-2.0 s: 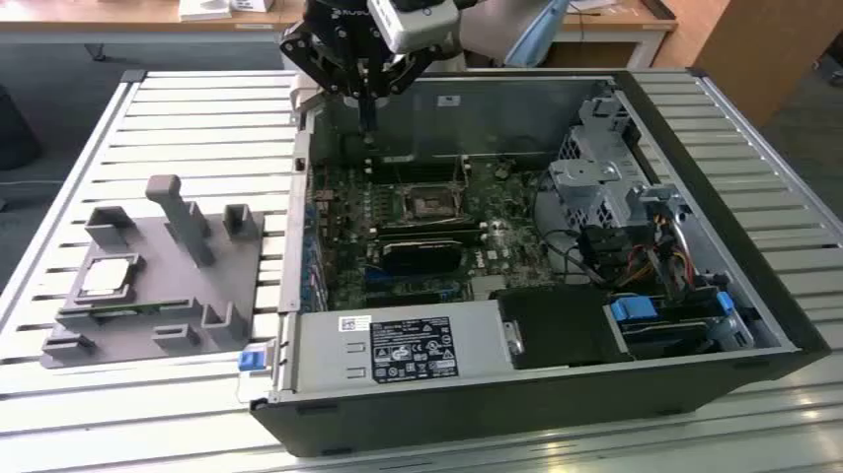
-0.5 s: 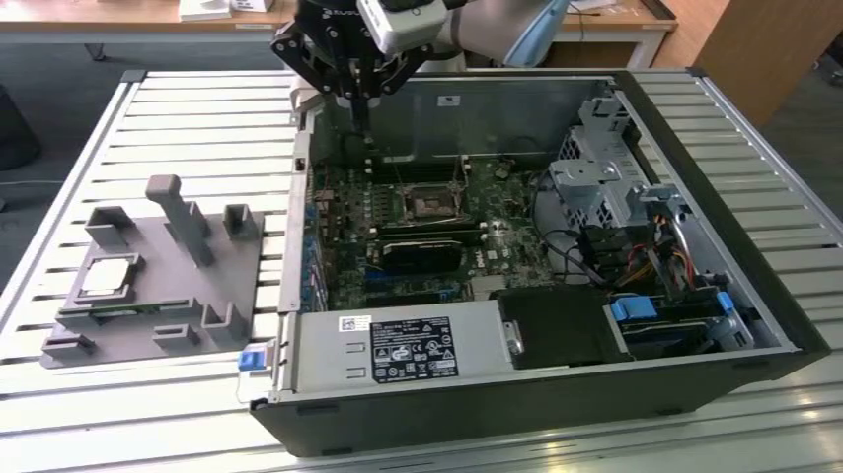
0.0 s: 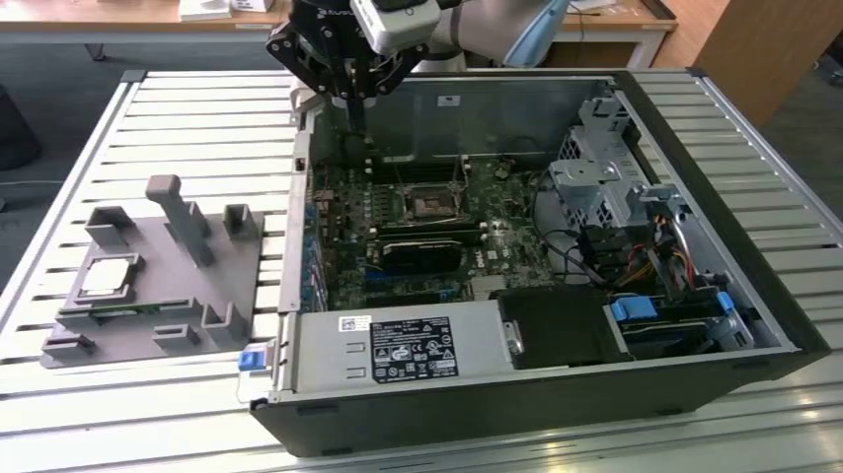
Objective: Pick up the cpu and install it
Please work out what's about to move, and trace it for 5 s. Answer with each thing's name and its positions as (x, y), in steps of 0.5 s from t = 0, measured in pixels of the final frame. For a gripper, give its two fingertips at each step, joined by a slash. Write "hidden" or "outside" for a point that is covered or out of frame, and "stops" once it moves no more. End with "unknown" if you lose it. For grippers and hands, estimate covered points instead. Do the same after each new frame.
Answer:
gripper: (360, 154)/(359, 154) (354, 155)/(354, 155) (348, 155)/(347, 155) (341, 156)/(340, 156) (336, 156)/(335, 156) (331, 156)/(331, 156) (326, 157)/(326, 157) (322, 157)/(321, 157) (317, 158)/(316, 158) (313, 158)/(312, 158) (308, 158)/(307, 158)

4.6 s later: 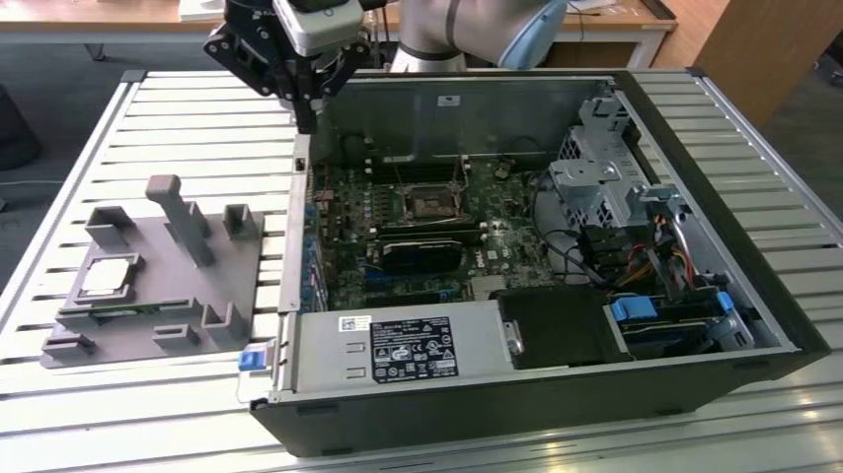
gripper: (312, 158)/(311, 158) (307, 158)/(306, 158) (303, 159)/(302, 159) (298, 159)/(298, 159) (294, 159)/(294, 159) (290, 160)/(290, 160) (286, 160)/(286, 160) (282, 160)/(282, 160) (278, 160)/(278, 160) (274, 161)/(274, 161) (271, 161)/(270, 161)

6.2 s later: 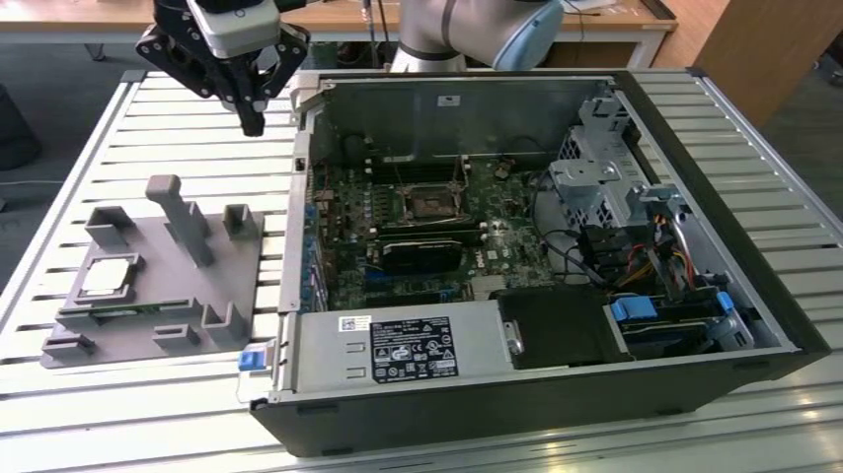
gripper: (260, 162)/(259, 162) (255, 162)/(254, 162) (250, 163)/(249, 163) (245, 163)/(244, 163) (239, 164)/(239, 164) (234, 164)/(234, 164) (229, 164)/(229, 164) (225, 165)/(224, 165) (220, 165)/(219, 165) (215, 166)/(215, 166) (211, 166)/(210, 166)

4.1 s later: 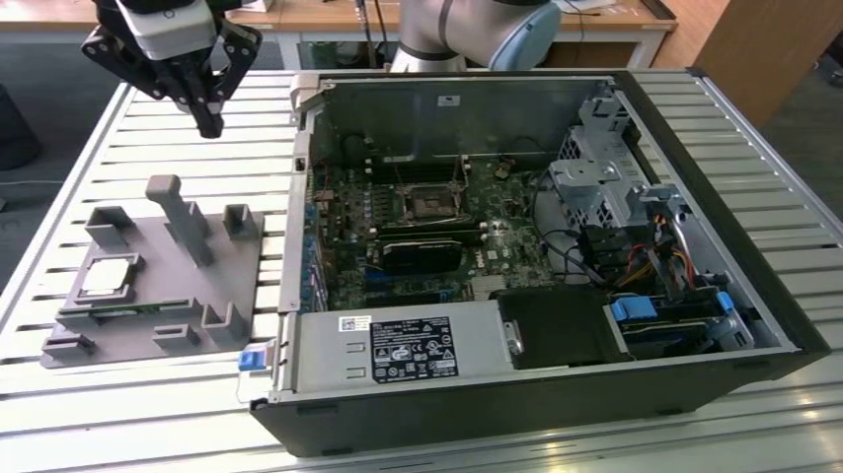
gripper: (219, 165)/(218, 165) (214, 166)/(214, 166) (210, 166)/(209, 166) (205, 166)/(204, 166) (200, 167)/(200, 167) (195, 167)/(194, 167) (186, 168)/(185, 168) (178, 169)/(178, 169) (172, 169)/(172, 169) (166, 170)/(165, 170) (159, 170)/(158, 170)

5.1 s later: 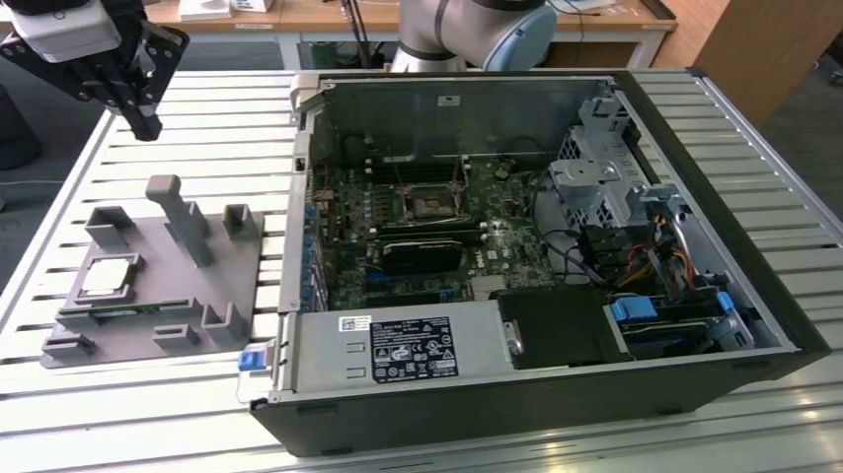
gripper: (158, 170)/(157, 170) (152, 171)/(151, 171) (146, 171)/(145, 171) (140, 172)/(139, 172) (134, 172)/(133, 172) (128, 173)/(127, 173) (120, 173)/(120, 173) (113, 174)/(113, 174) (105, 175)/(105, 175) (97, 175)/(97, 175) (89, 176)/(89, 176)

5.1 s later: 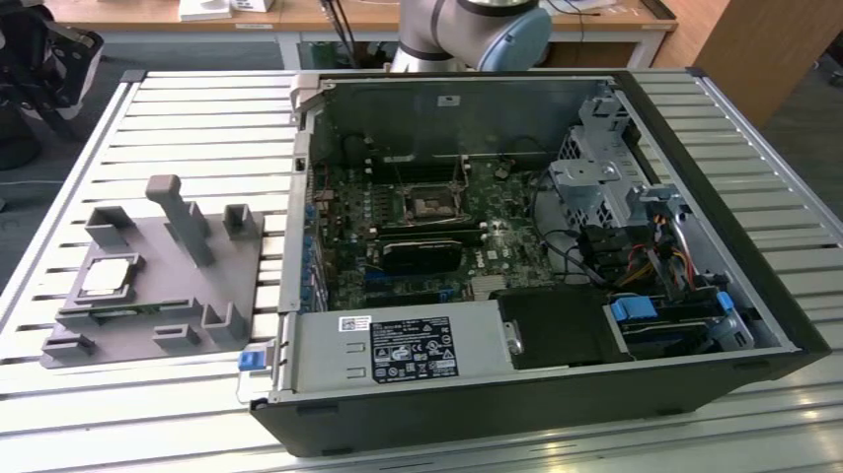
gripper: (88, 176)/(87, 176) (79, 177)/(79, 177) (63, 179)/(63, 179) (49, 182)/(48, 182) (41, 186)/(40, 186) (37, 189)/(37, 189) (37, 191)/(36, 191) (37, 192)/(36, 192) (38, 194)/(38, 194) stops

